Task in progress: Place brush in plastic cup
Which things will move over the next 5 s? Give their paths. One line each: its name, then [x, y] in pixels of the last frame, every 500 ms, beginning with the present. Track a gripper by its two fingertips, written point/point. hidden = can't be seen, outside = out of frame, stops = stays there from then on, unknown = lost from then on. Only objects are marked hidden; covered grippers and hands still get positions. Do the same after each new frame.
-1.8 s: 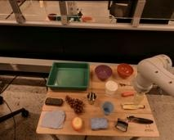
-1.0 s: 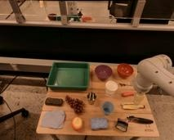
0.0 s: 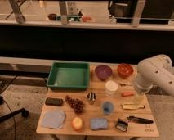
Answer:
robot's right gripper: [136, 103]/[131, 83] [136, 103]/[131, 83] [136, 103]/[131, 83] [137, 106]/[133, 85] [140, 109]/[136, 88] [143, 115]/[140, 93] [143, 119]/[139, 97] [142, 120]/[138, 98] [141, 129]/[137, 107] [138, 131]/[134, 108] [137, 132]/[133, 110]

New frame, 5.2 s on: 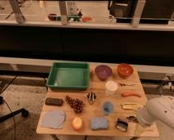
black-handled dish brush: [134, 123] [134, 123] [134, 123] [134, 123] [134, 123] [133, 124] [133, 124] [134, 119] [132, 115] [124, 113] [120, 111]
robot's right gripper: [137, 132]/[133, 111] [135, 133]/[132, 112] [134, 131]/[131, 111] [134, 130]/[132, 110] [133, 126]/[132, 114] [133, 120]/[133, 119] [133, 119]/[133, 118] [137, 113]/[136, 112] [134, 110]/[134, 108] [122, 111]/[122, 110] [117, 107]/[117, 106]

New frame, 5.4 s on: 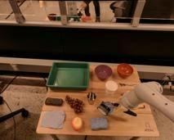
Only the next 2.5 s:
robot's right gripper: [117, 105]/[117, 104] [117, 104]/[117, 103] [115, 103]/[115, 102] [115, 106]/[115, 101] [115, 112]/[116, 96] [115, 113]/[116, 95]

